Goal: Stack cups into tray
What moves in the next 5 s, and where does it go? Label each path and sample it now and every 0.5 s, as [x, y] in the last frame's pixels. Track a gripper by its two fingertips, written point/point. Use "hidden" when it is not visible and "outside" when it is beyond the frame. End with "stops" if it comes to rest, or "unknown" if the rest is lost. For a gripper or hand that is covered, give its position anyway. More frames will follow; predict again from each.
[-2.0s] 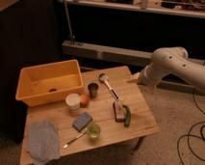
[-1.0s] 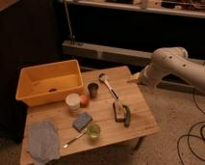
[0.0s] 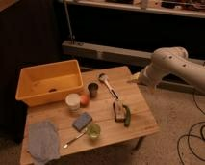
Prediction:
robot's right gripper: [128, 82]/[149, 91] [128, 80]/[148, 89] [119, 74]/[138, 82] [111, 76]/[130, 83] [100, 78]/[119, 84] [95, 78]/[113, 84] [92, 81]/[111, 86] [91, 84]/[109, 88] [91, 86]/[108, 91] [94, 89]/[104, 92] [92, 89]/[103, 92]

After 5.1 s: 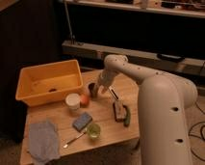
dark metal cup: [94, 90] [94, 90] [94, 89] [101, 86] [113, 88] [118, 102] [122, 112] [120, 114] [113, 117] [103, 120] [94, 122]
robot's right gripper: [92, 89]/[103, 92] [90, 89]/[101, 92] [95, 90]/[99, 92] [100, 86]/[105, 88] [117, 89]/[122, 90] [120, 103]/[126, 104] [123, 111]/[128, 111] [123, 112]/[128, 111] [114, 118]/[119, 116] [103, 119]/[108, 116] [95, 121]/[100, 117]

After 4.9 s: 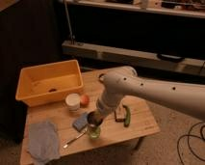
dark metal cup: [94, 121] [92, 124] [92, 125] [94, 126] [95, 127] [96, 128] [98, 127] [100, 126] [110, 126] [112, 123] [115, 119]
green plastic cup: [94, 132] [94, 132] [94, 132] [94, 132] [95, 132] [96, 132] [98, 130] [100, 129] [115, 125] [117, 122] [119, 120]
wooden scrub brush: [119, 111] [119, 111] [119, 111] [119, 111] [119, 111] [119, 111] [119, 111] [119, 111] [122, 110] stops
green cucumber: [127, 116] [127, 116] [127, 116] [127, 116] [127, 116] [127, 116] [127, 116] [127, 116] [135, 116] [137, 116] [140, 116]
robot's right gripper: [95, 120]/[100, 117] [93, 123]/[98, 120] [93, 124]/[98, 121] [94, 125]/[100, 122] [89, 129]/[105, 122] [87, 130]/[106, 122] [89, 130]/[108, 121] [89, 128]/[108, 119] [89, 127]/[109, 119] [89, 126]/[108, 118] [95, 120]/[115, 114]

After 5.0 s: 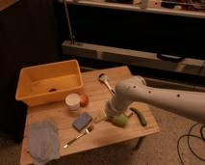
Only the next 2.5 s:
robot's right gripper: [95, 120]/[115, 114] [101, 118]/[121, 114] [106, 117]/[127, 117] [108, 120]/[128, 123] [106, 119]/[126, 125] [107, 117]/[126, 123]

